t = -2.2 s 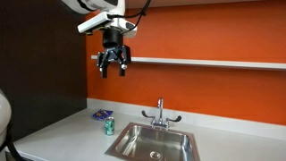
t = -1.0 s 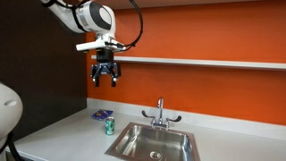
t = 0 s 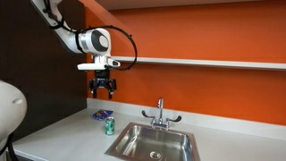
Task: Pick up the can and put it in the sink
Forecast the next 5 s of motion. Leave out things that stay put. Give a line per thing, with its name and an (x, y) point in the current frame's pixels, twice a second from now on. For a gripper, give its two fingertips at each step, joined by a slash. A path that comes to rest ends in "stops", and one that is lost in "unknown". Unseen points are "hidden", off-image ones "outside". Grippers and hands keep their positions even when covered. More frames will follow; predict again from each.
gripper: (111, 99)/(96, 98) (112, 107)/(98, 106) (112, 113)/(98, 112) (113, 117)/(99, 116) (114, 119)/(100, 118) (115, 121)/(102, 120) (116, 121)/(104, 120) (117, 122)/(104, 121) (117, 122)/(105, 121) (117, 123)/(105, 122) (116, 124)/(108, 123)

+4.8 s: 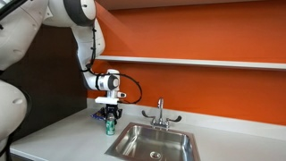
green soda can: (110, 126) (111, 125) (114, 121) (117, 118) (124, 121) (131, 127) (134, 133) (137, 138) (138, 142) (138, 147) (138, 148)
gripper: (116, 124)/(107, 123) (117, 124)/(109, 123) (119, 119)/(111, 118) (122, 115)/(114, 115) (130, 119)/(122, 117) (137, 125)/(129, 123) (141, 132)/(133, 129) (142, 137)/(134, 133) (143, 141)/(135, 138) (143, 146)/(136, 142) (143, 148)/(136, 144)

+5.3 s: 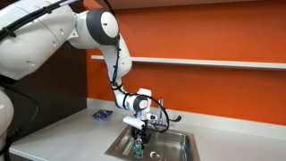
gripper: (143, 149)/(136, 145) (144, 149)/(136, 145) (144, 151)/(136, 147) (143, 152)/(136, 148) (144, 152)/(135, 147) (146, 150)/(135, 145) (147, 144)/(136, 138) (145, 141)/(134, 136) (140, 143)/(129, 137) (133, 139)/(122, 134) (125, 132)/(112, 129)

